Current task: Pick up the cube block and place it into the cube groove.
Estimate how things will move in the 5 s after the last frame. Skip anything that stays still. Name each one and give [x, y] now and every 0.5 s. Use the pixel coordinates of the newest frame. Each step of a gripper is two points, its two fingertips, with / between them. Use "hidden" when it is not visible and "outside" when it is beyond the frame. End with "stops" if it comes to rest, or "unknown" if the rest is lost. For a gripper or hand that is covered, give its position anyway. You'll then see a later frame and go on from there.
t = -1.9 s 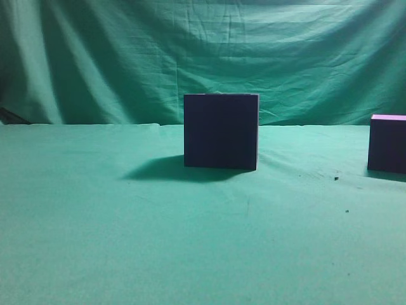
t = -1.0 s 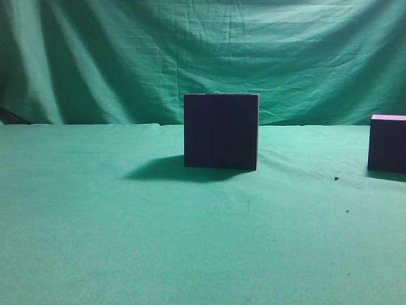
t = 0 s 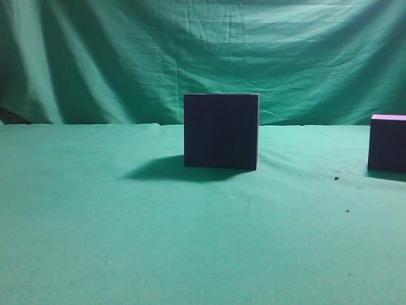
small purple cube: [395, 144] [395, 144] [395, 144] [395, 144] [394, 144] [379, 126] [325, 37] [238, 28] [234, 49] [228, 60] [220, 68]
black robot gripper: outside outside outside [395, 123]/[403, 119] [389, 145]/[399, 139] [376, 120]/[388, 117] [314, 28]/[344, 24] [228, 16]/[246, 14] [227, 40]/[243, 36] [223, 53]/[238, 48] [216, 62]/[231, 57]

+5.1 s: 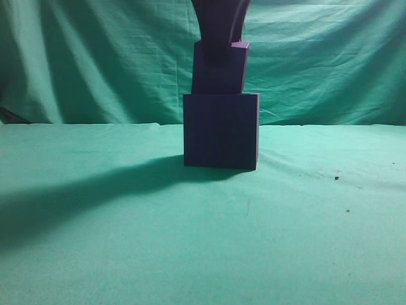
small purple cube: [219, 69] [222, 72] [236, 76] [233, 75] [229, 89] hidden hidden hidden hidden hidden hidden
large purple box with cube groove: [221, 132] [221, 132] [233, 122] [231, 128] [226, 130] [223, 130] [224, 132] stops
black robot gripper: [216, 65]/[231, 59] [219, 66]/[235, 60] [233, 72]/[246, 68] [230, 70]/[243, 65] [225, 83]/[238, 78] outside outside outside outside outside outside

